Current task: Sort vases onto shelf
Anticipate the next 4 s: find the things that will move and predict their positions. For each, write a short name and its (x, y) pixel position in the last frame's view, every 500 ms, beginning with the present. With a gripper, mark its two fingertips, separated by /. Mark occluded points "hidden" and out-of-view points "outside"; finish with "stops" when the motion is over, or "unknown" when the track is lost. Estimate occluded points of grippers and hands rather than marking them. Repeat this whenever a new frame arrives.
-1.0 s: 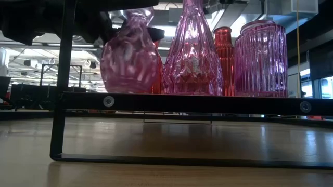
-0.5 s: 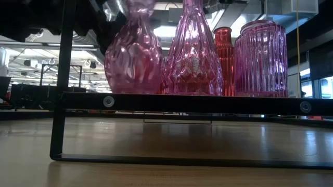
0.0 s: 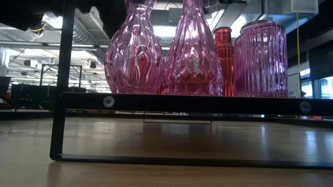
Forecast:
robot's left gripper: outside outside outside (114, 29)/(113, 12) (101, 56)/(101, 40) (94, 78)/(96, 62) (84, 95)/(83, 85) stops
robot's right gripper: outside outside outside (268, 4)/(267, 8) (258, 37)/(257, 41) (256, 57)/(256, 61) (255, 69)/(255, 72) stops

